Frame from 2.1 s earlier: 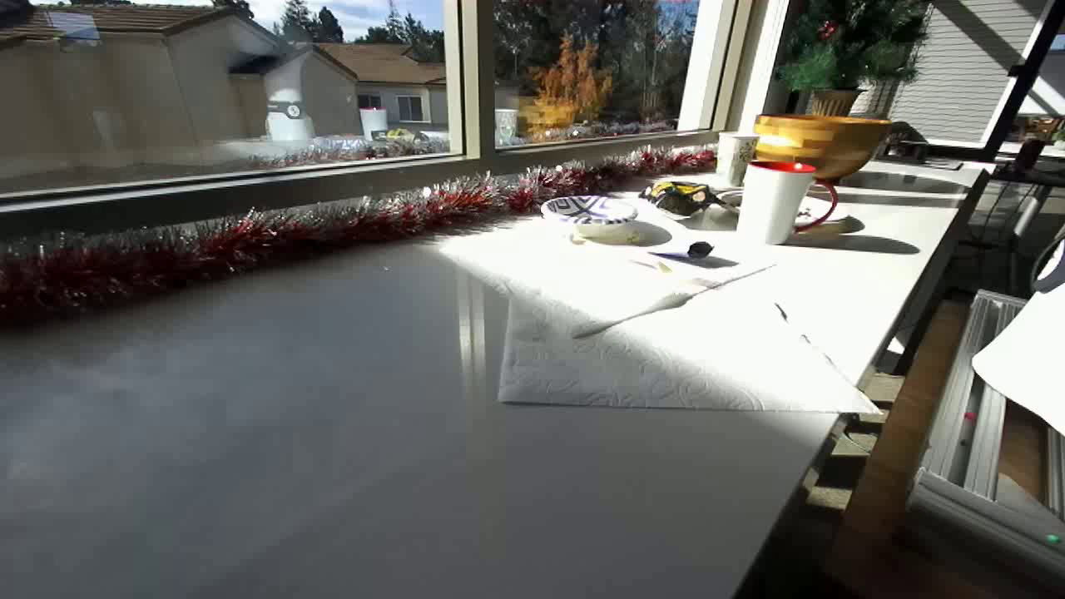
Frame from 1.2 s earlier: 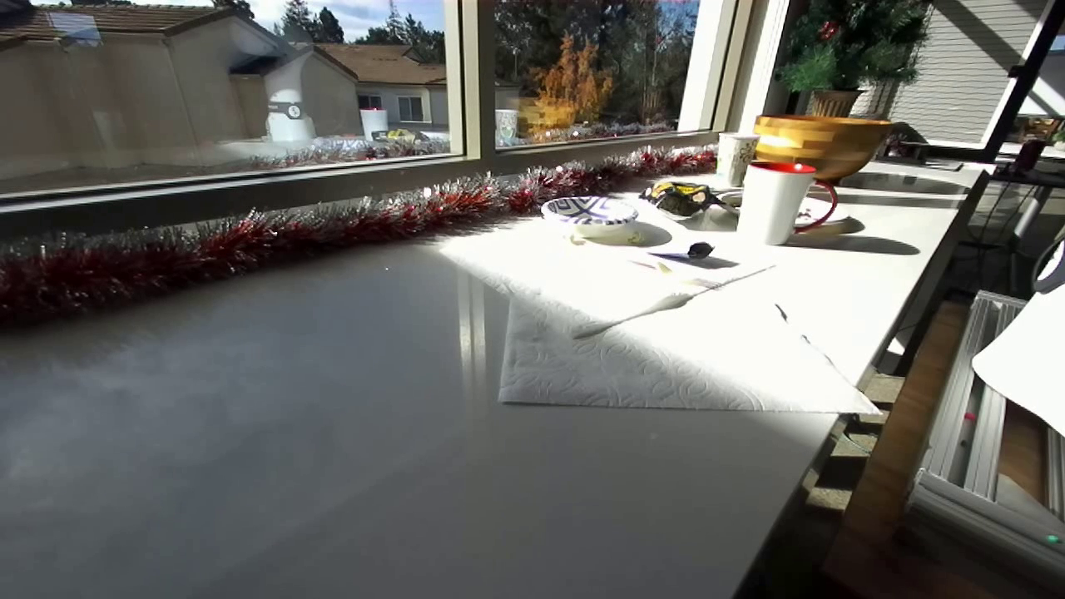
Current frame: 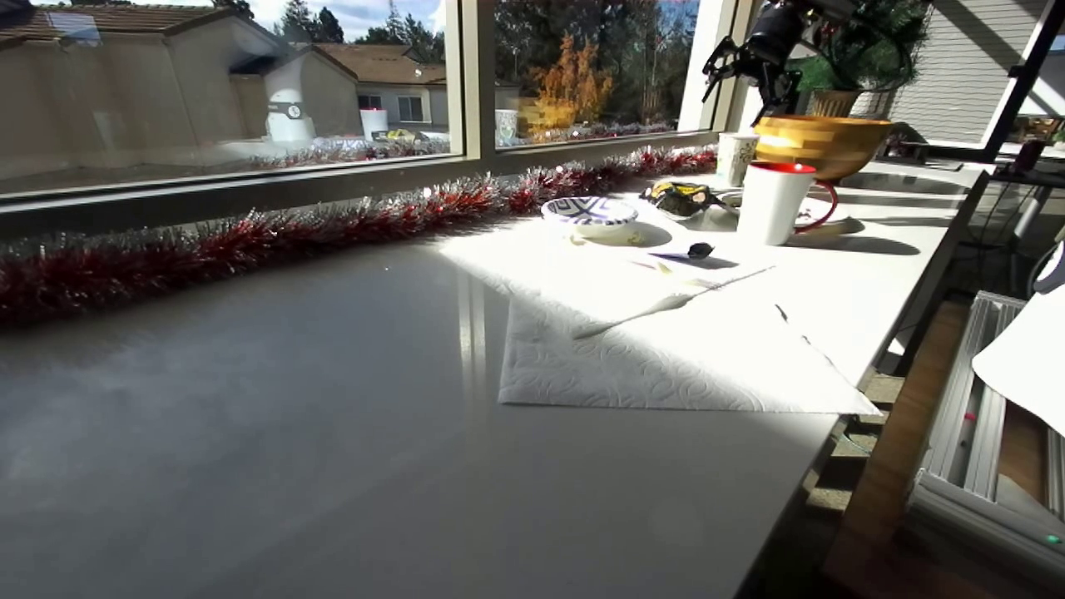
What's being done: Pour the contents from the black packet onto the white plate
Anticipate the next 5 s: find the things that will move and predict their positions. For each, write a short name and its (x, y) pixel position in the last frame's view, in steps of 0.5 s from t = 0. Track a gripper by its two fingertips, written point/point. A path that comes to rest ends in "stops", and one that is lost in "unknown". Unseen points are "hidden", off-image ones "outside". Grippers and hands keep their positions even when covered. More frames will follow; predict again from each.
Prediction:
gripper: (756, 123)/(709, 102) (751, 129)/(706, 106) (745, 159)/(705, 130) (743, 183)/(712, 154) (726, 192)/(711, 177) (714, 191)/(701, 175) (707, 192)/(696, 179) (709, 195)/(696, 178) (704, 197)/(694, 185) (696, 192)/(696, 191) (694, 176)/(694, 175)

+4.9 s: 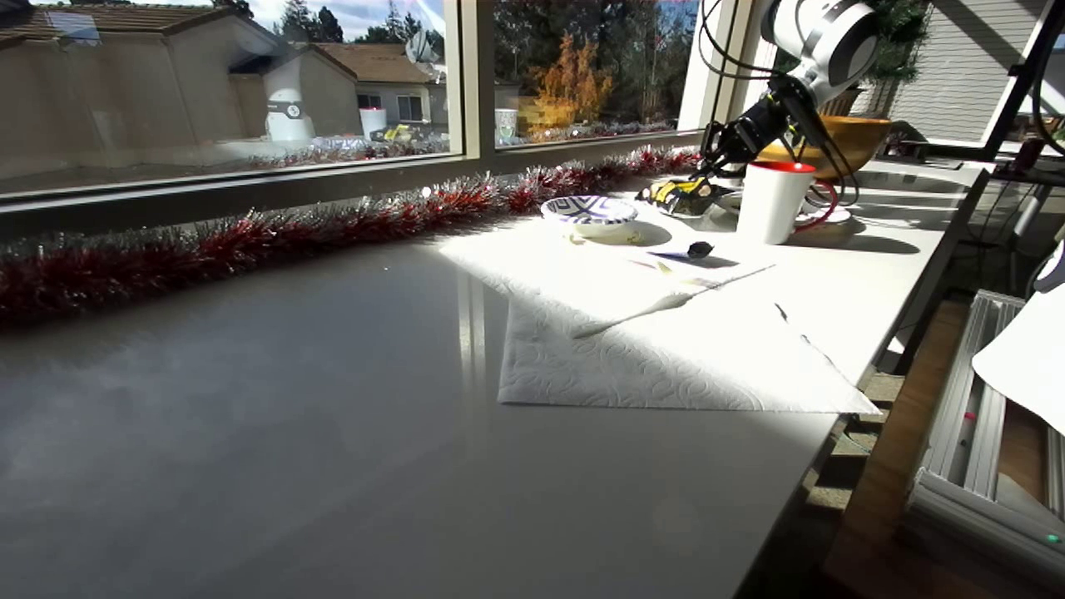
black and yellow snack packet: (679, 196) (672, 156) (664, 116) (637, 128) (616, 137) (625, 130) (622, 135) (607, 146) (598, 141) stops
gripper: (695, 184)/(695, 183) (693, 146)/(693, 146) (682, 115)/(682, 114) (646, 117)/(645, 117) (630, 113)/(630, 112) (640, 102)/(640, 101) (634, 104)/(634, 103) (623, 109)/(622, 109) (613, 100)/(612, 100) (605, 94)/(605, 93) (606, 71)/(605, 71)

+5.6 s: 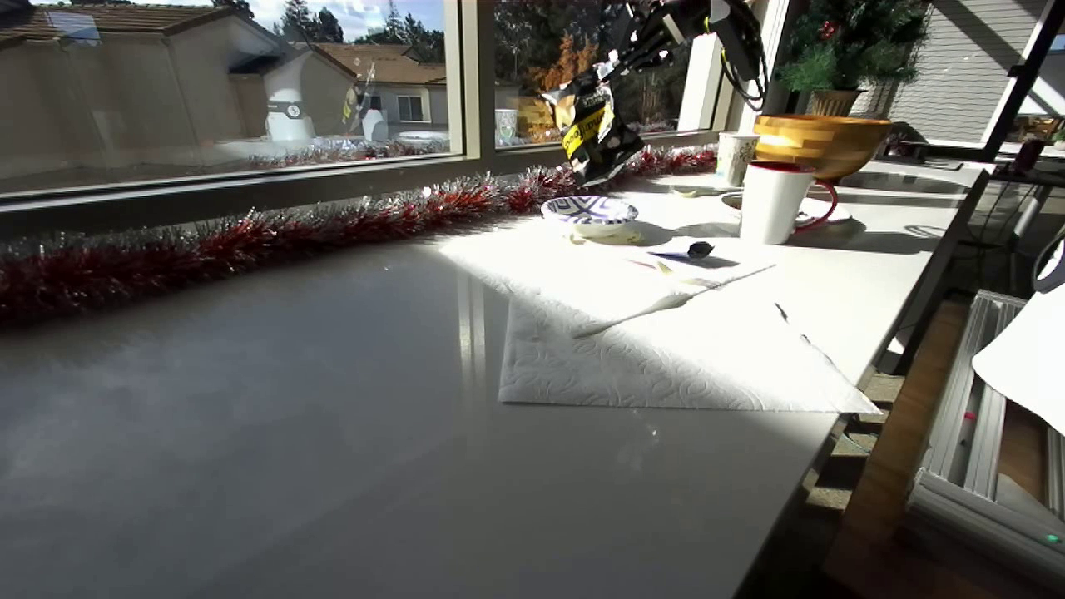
black and yellow snack packet: (594, 131) (594, 129) (589, 124) (582, 119) (576, 113) (581, 111) (587, 109) (594, 105) (614, 78) (633, 31) (630, 11)
gripper: (602, 79)/(602, 79) (603, 77)/(602, 77) (602, 65)/(602, 65) (590, 61)/(590, 60) (594, 65)/(594, 64) (606, 71)/(606, 71) (611, 71)/(610, 71) (615, 63)/(615, 62) (636, 45)/(636, 45) (656, 26)/(657, 25) (660, 19)/(660, 18)

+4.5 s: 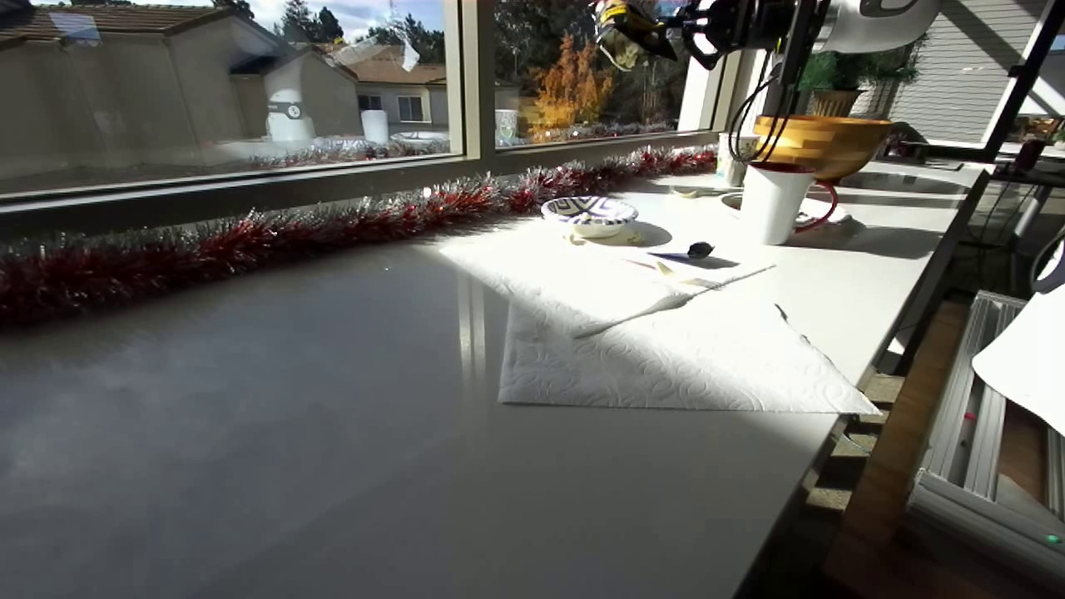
black and yellow snack packet: (634, 28) (630, 11) (627, 5) (624, 8) (623, 38) (627, 78) (633, 124) (636, 124) (645, 89) (653, 94) (648, 150)
gripper: (657, 26)/(657, 25) (660, 19)/(660, 18) (653, 19)/(653, 18) (651, 19)/(651, 18) (643, 67)/(643, 67) (652, 107)/(652, 107) (662, 142)/(662, 142) (661, 139)/(661, 138) (662, 101)/(662, 101) (673, 115)/(672, 114) (666, 157)/(666, 157)

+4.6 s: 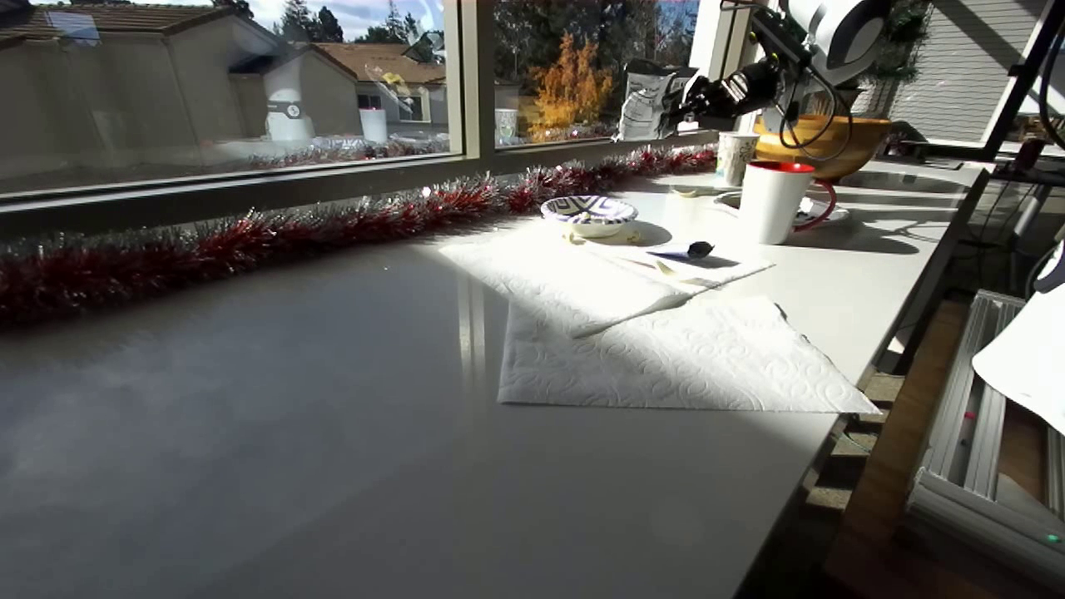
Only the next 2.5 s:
black and yellow snack packet: (654, 101) (646, 162) (652, 190) stops
gripper: (672, 122)/(672, 122) (666, 165)/(665, 165) (670, 188)/(669, 187) (676, 181)/(659, 162) (689, 104)/(655, 63) (653, 72)/(605, 30)

